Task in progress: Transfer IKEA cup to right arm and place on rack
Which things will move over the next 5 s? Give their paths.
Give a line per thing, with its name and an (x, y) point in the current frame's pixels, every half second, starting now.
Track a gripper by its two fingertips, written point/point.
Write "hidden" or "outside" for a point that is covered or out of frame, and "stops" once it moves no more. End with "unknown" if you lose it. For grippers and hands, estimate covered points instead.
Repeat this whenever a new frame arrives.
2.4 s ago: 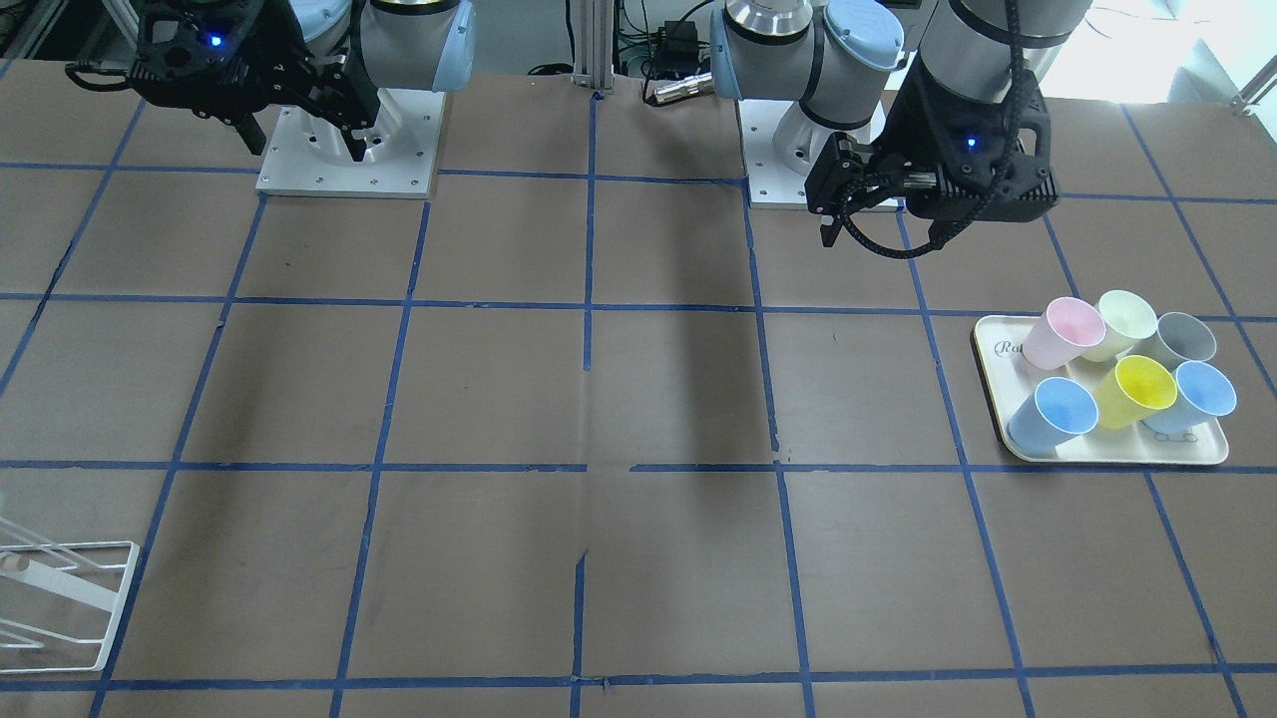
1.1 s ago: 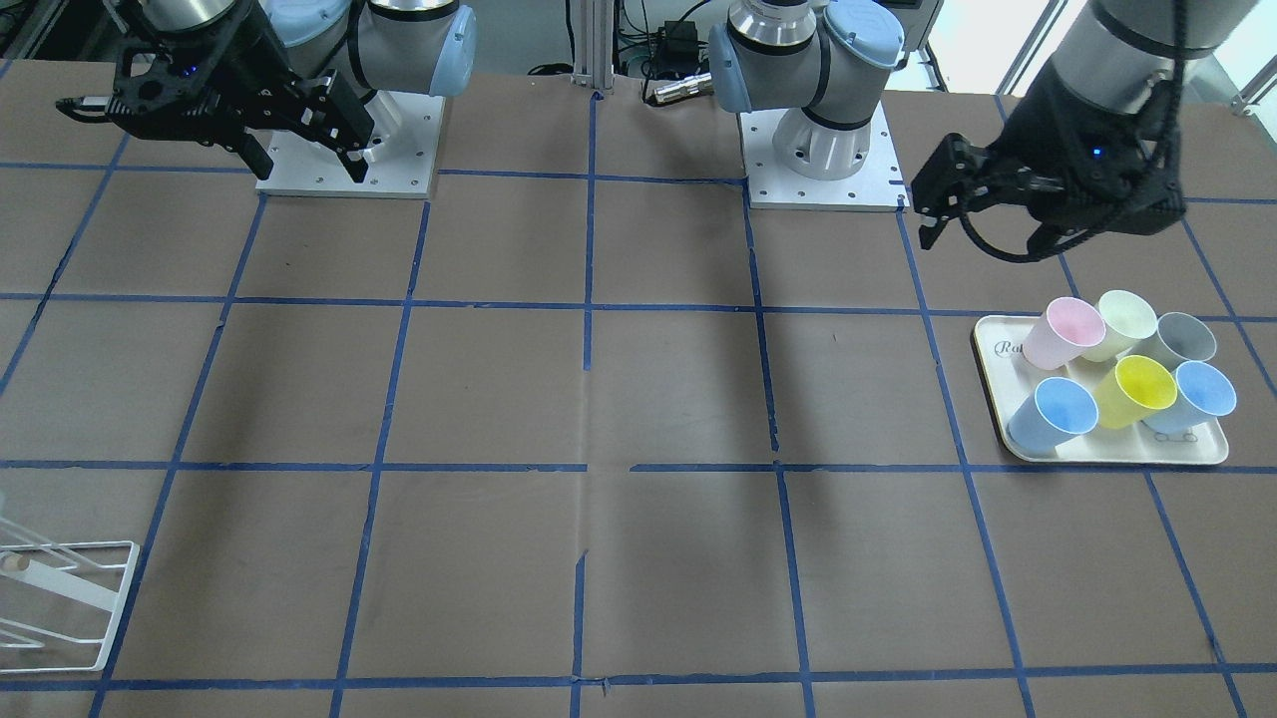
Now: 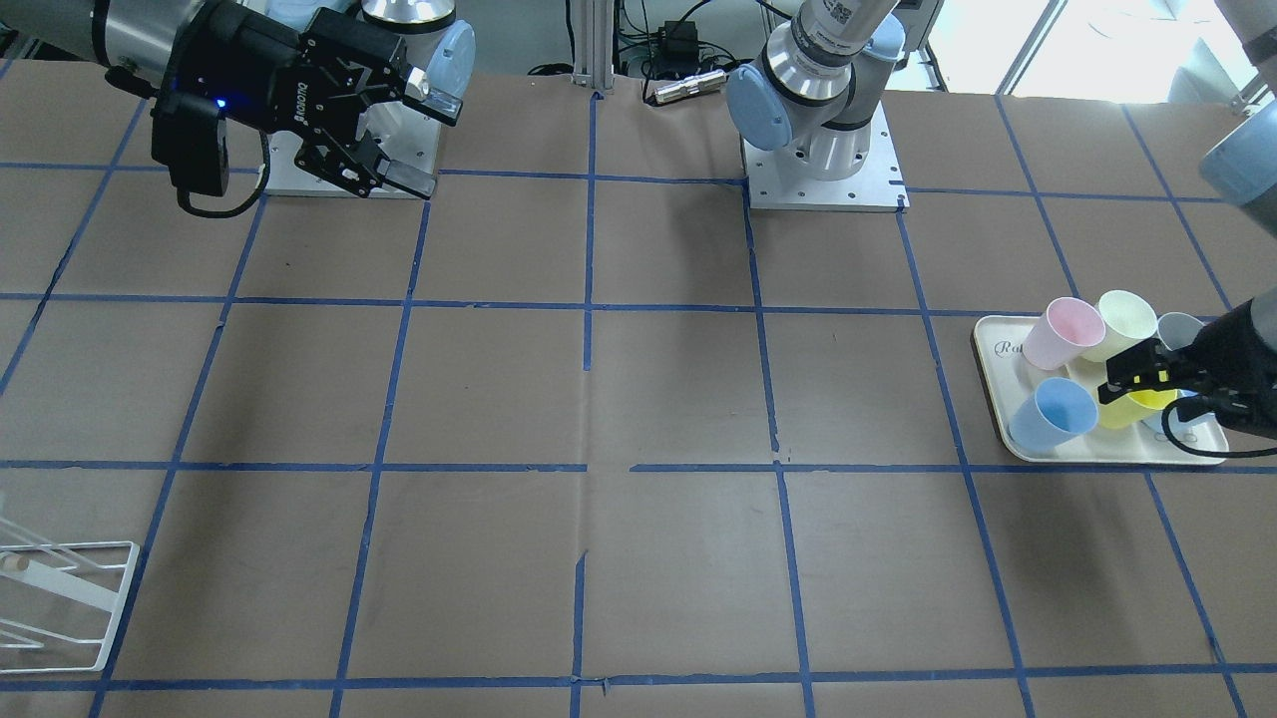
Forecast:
light blue plastic cup: (1051, 415) (1051, 415) (1051, 415) (1049, 414) (1044, 408) (1019, 312) (948, 261) (872, 213) (797, 166) (715, 138) (670, 122)
robot's left gripper: (1177, 413)/(1104, 396) (1130, 433)/(1063, 415) (1108, 431)/(1044, 412) (1091, 440)/(1058, 429) (1073, 411)/(1071, 410) (1050, 337)/(1049, 335) (938, 226)/(938, 225) (868, 206)/(868, 203) (789, 198)/(790, 195) (704, 169)/(704, 166) (661, 151)/(661, 148)
robot's right gripper: (459, 123)/(436, 188) (473, 105)/(478, 181) (511, 76)/(516, 159) (543, 68)/(540, 151) (516, 75)/(530, 154) (514, 77)/(531, 155) (513, 80)/(530, 157) (509, 88)/(527, 162) (510, 93)/(528, 164) (511, 87)/(530, 159) (504, 75)/(531, 149)

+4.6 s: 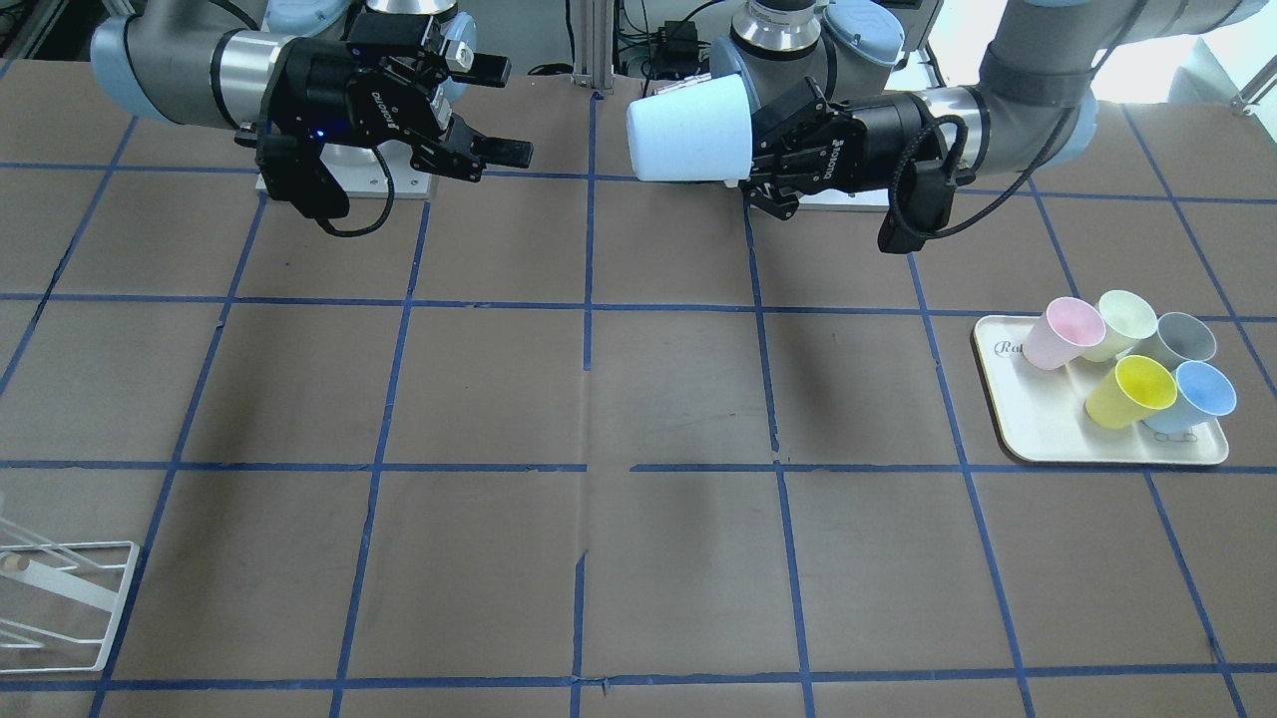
light blue plastic cup: (690, 132) (661, 118) (632, 105) (615, 94) (609, 86) (614, 81) (610, 84) (600, 91) (584, 102) (525, 142) (466, 182)
robot's left gripper: (689, 166)/(689, 163) (651, 145)/(651, 142) (629, 136)/(630, 133) (612, 128)/(612, 125) (611, 125)/(611, 122) (611, 125)/(611, 122) (613, 144)/(613, 104) (615, 149)/(616, 98) (622, 151)/(623, 101) (641, 154)/(644, 102) (718, 170)/(722, 116)
robot's right gripper: (508, 81)/(530, 154) (505, 84)/(532, 157) (530, 94)/(551, 163) (555, 88)/(568, 153) (560, 69)/(571, 128) (569, 75)/(577, 120) (569, 75)/(577, 118) (560, 80)/(569, 123) (524, 97)/(539, 138) (471, 119)/(494, 158) (425, 149)/(437, 186)

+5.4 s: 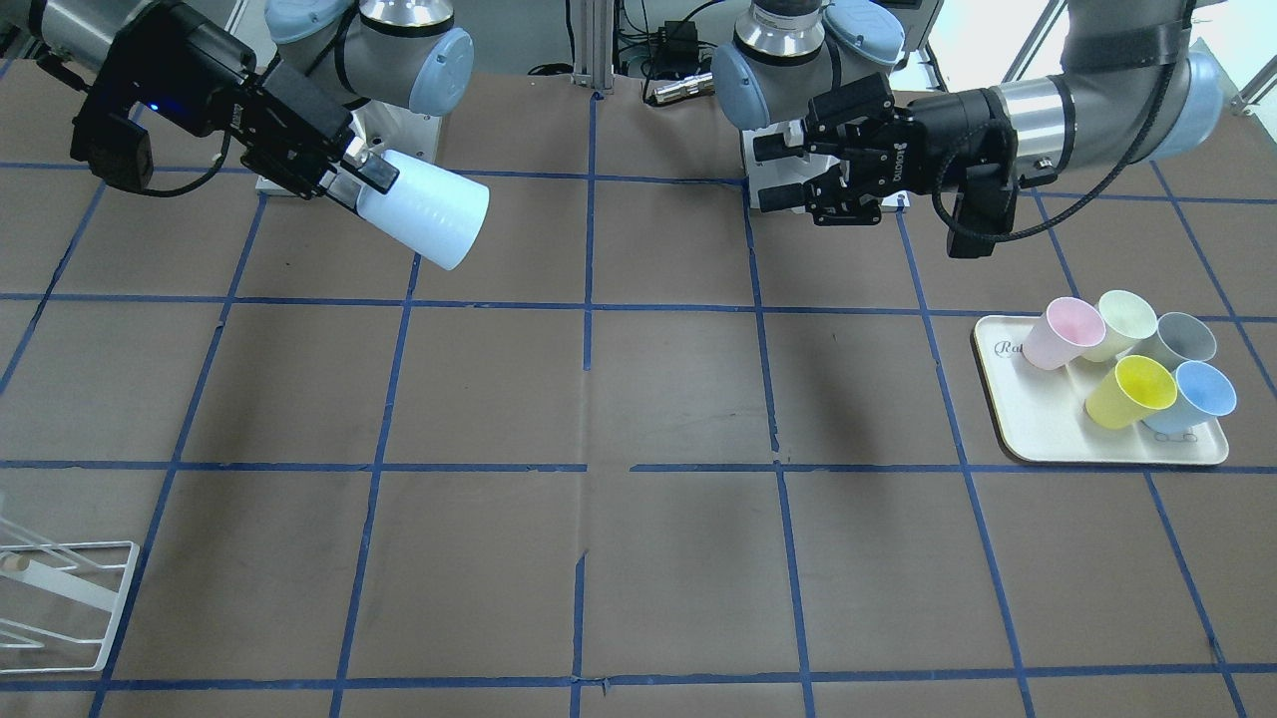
light blue plastic cup: (425, 209) (321, 247) (216, 284) (131, 338) (52, 399) (25, 434) (13, 460) (6, 484) (14, 500) (22, 516) (28, 523)
robot's left gripper: (758, 202)/(753, 156) (787, 276)/(751, 250) (865, 273)/(799, 260) (910, 229)/(828, 227) (920, 236)/(826, 233) stops
robot's right gripper: (393, 189)/(376, 211) (299, 221)/(255, 225) (225, 255)/(166, 257) (128, 322)/(60, 324) (45, 374)/outside outside outside outside outside (6, 499)/outside (17, 511)/outside

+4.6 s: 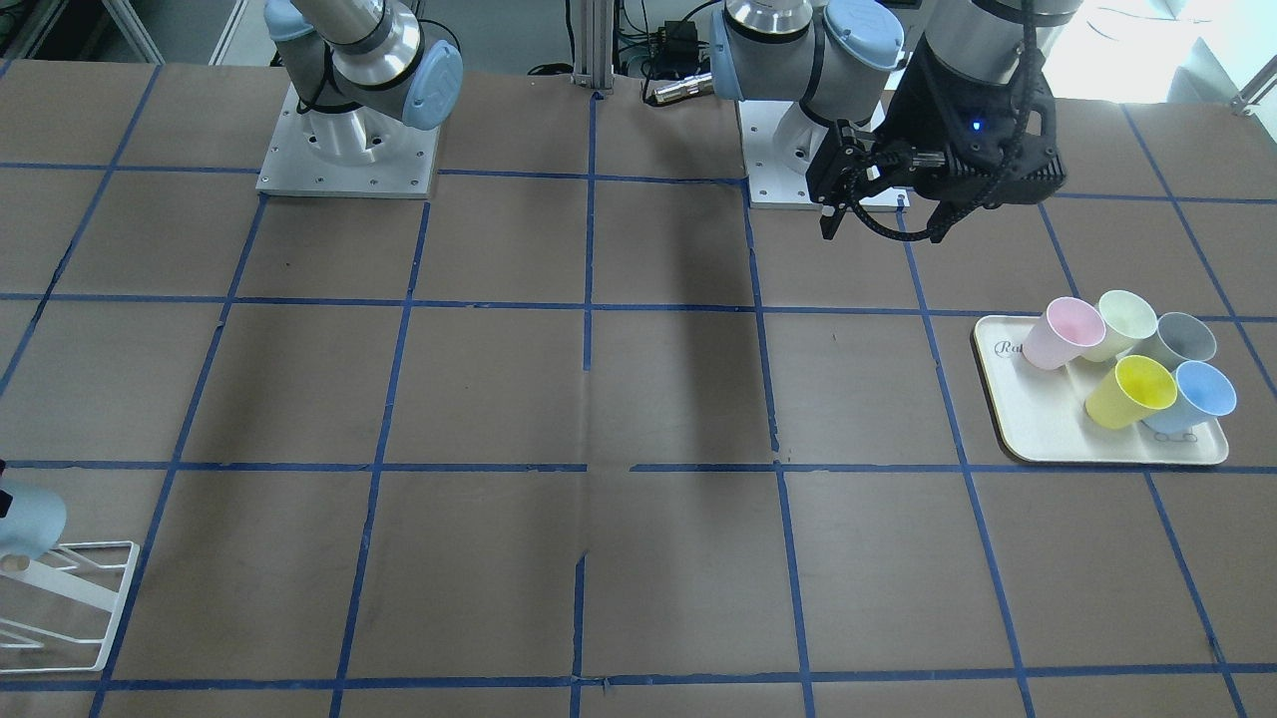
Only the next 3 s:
robot's right gripper: (9, 504)/outside (19, 512)/outside (27, 510)/outside (2, 477)/outside (49, 315)/outside (230, 203)/(136, 202) (321, 172)/(229, 167)

